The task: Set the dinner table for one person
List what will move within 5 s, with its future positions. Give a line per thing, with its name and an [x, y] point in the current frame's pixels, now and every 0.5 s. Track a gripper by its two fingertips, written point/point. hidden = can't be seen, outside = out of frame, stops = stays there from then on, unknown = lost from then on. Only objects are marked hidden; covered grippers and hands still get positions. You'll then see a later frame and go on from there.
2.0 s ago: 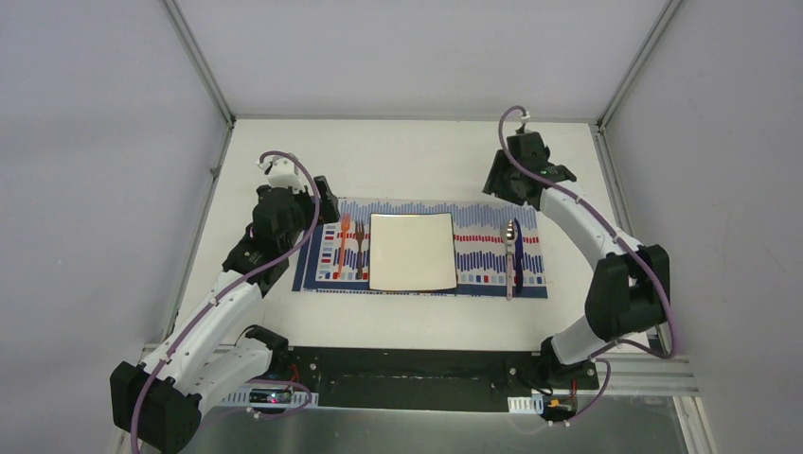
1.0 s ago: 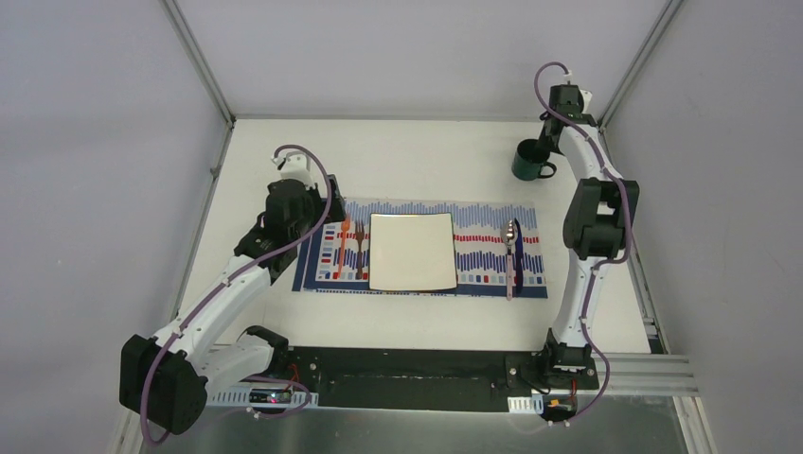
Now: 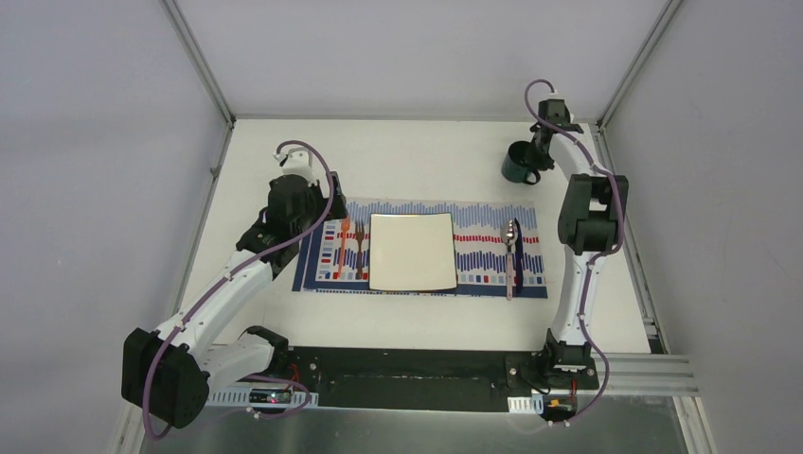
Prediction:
dark green mug: [519, 163] [488, 164] [492, 210] [483, 210] stops
robot's right gripper: [533, 166]/[535, 167] [504, 165]/[507, 166] [507, 212]/[510, 212] [495, 212]/[498, 213] [492, 214]/[495, 214] [485, 212]/[504, 214] [500, 194]/[514, 197] [510, 227]/[524, 230] [508, 222]/[516, 224] stops

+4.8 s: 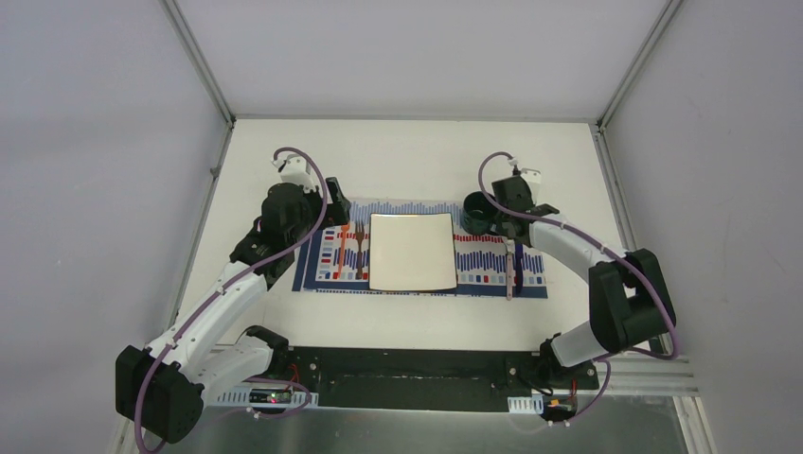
robot's right gripper: [509, 227]/[513, 228] [509, 219]/[510, 220] [504, 215]/[504, 215] [503, 222]/[503, 222] [495, 225]/[495, 225] [493, 229]/[493, 229] [489, 232]/[489, 232] [508, 217]/[518, 220] [550, 208]/[559, 214] [534, 209]/[545, 220] [527, 209]/[537, 220]

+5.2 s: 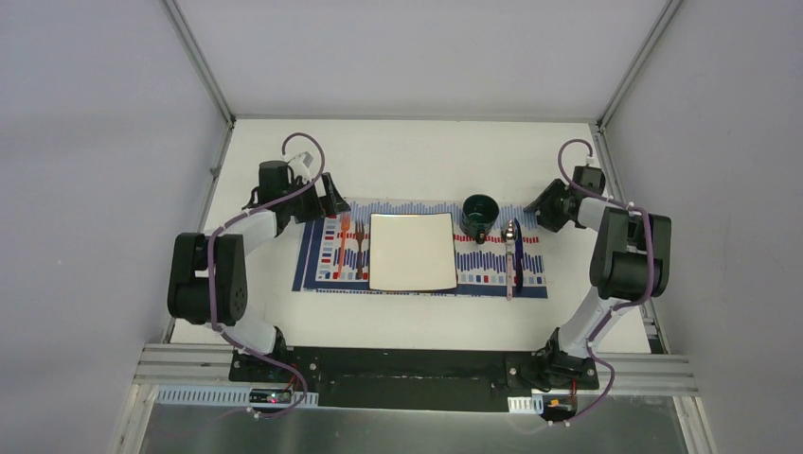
robot's left gripper: [332, 213]/[353, 201] [334, 217]/[353, 201] [335, 215]/[353, 198] [334, 212]/[353, 195] [335, 208]/[354, 191] [337, 207]/[356, 190] [338, 206]/[357, 189] [339, 205]/[358, 188] [339, 205]/[358, 188] [342, 206]/[361, 190] [357, 215]/[378, 202]
robot's right gripper: [527, 209]/[537, 220] [527, 210]/[527, 210] [529, 210]/[529, 210] [529, 206]/[529, 206] [530, 203]/[530, 203] [531, 203]/[531, 203] [533, 203]/[533, 203] [534, 202]/[534, 202] [536, 202]/[542, 207] [531, 178]/[542, 184] [530, 229]/[531, 230]

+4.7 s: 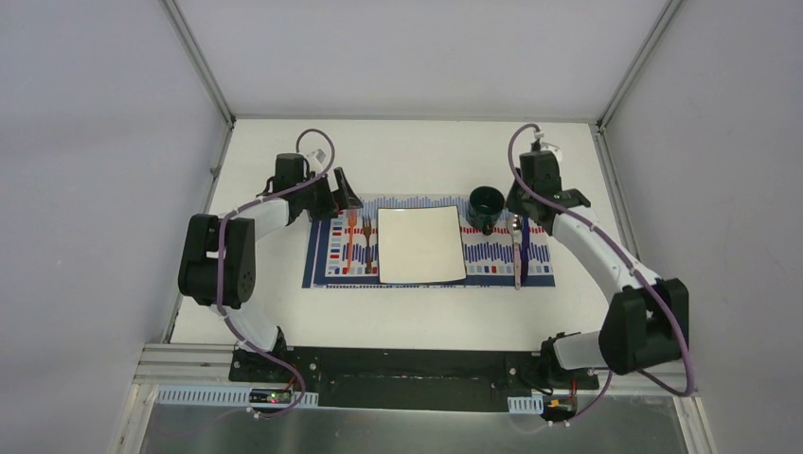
robot's right gripper: [513, 202]/[513, 202] [528, 232]/[532, 233] [525, 242]/[532, 245] [522, 245]/[532, 249] [520, 243]/[530, 246] [520, 241]/[530, 245] [524, 243]/[533, 248] [525, 245]/[535, 249] [523, 249]/[534, 253] [527, 260]/[527, 260] [521, 260]/[521, 260]

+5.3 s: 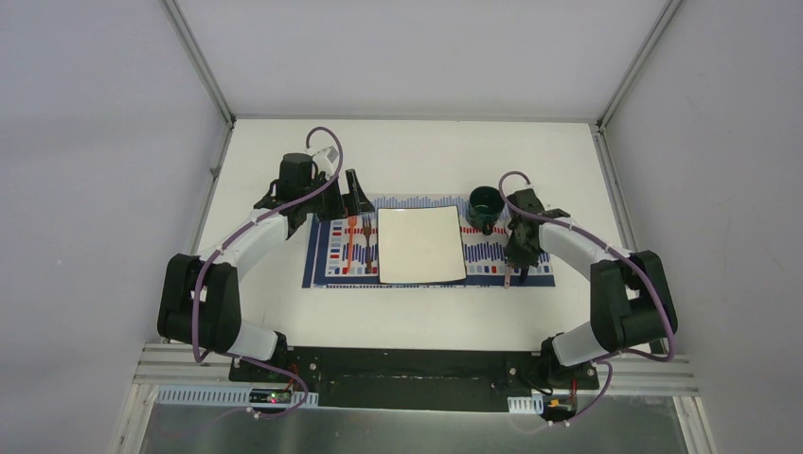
robot's right gripper: [515, 265]/[515, 265] [523, 269]/[523, 269] [522, 271]/[522, 271] [510, 255]/[510, 255] [513, 245]/[513, 245] [505, 246]/[516, 250] [495, 265]/[504, 267] [495, 269]/[499, 270] [509, 269]/[509, 269] stops

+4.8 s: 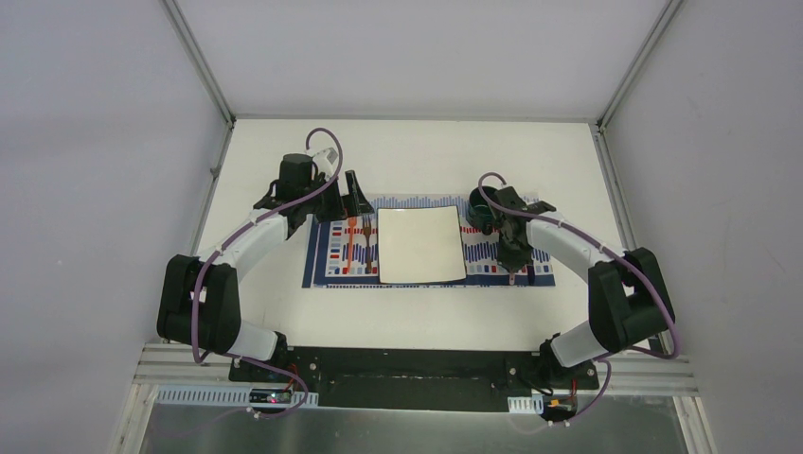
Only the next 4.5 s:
robot's right gripper: [511, 269]/[511, 269] [510, 273]/[510, 273] [509, 273]/[509, 273] [509, 269]/[509, 269] [504, 267]/[518, 267] [526, 246]/[526, 246] [518, 196]/[528, 201] [536, 204]/[537, 205] [540, 204]/[541, 205] [551, 210]/[552, 211]

